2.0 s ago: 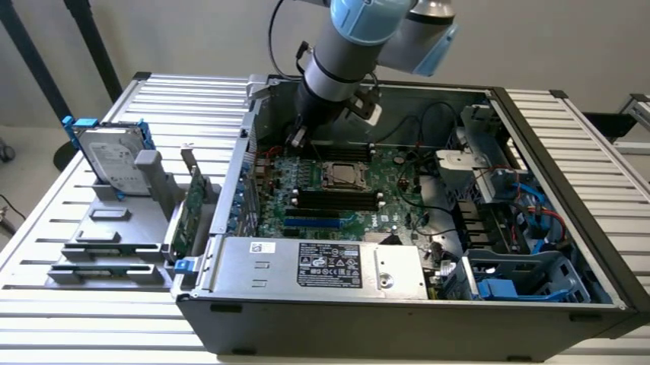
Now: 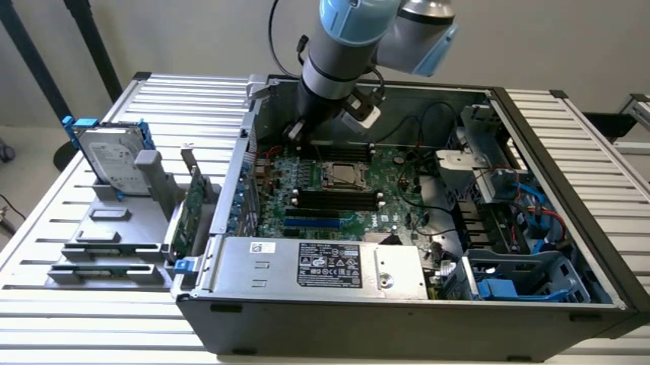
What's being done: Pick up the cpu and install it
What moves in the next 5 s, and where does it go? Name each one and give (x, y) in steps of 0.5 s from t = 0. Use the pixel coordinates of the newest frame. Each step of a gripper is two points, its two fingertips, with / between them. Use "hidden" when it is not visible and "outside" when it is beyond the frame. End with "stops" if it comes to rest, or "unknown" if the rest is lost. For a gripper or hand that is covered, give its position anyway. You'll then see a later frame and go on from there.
metal CPU socket lever: (318, 150) (322, 150) (327, 151) (331, 151) stops
gripper: (305, 142)/(305, 142) (307, 140)/(307, 140) (309, 140)/(310, 139) (312, 140)/(312, 140) (315, 142)/(315, 142) (319, 145)/(319, 144) (322, 147)/(322, 147) (321, 151)/(322, 151) (322, 154)/(322, 154) stops

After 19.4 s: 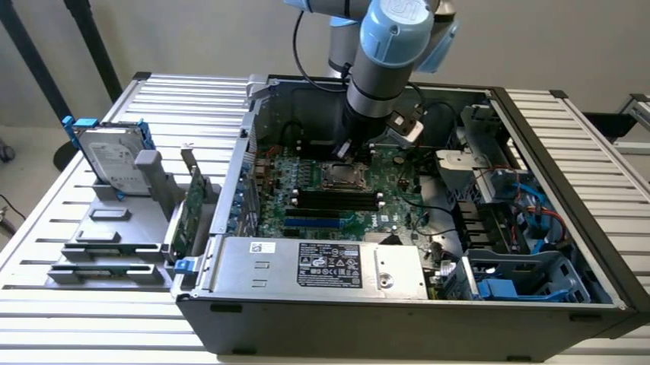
gripper: (352, 162)/(352, 161) (353, 161)/(353, 161) (353, 161)/(353, 161) (352, 161)/(352, 160) (351, 160)/(351, 160) (349, 158)/(350, 158) (345, 158)/(345, 158) (341, 158)/(342, 158) (339, 158)/(339, 158) (335, 158)/(335, 158) (333, 158)/(333, 158)

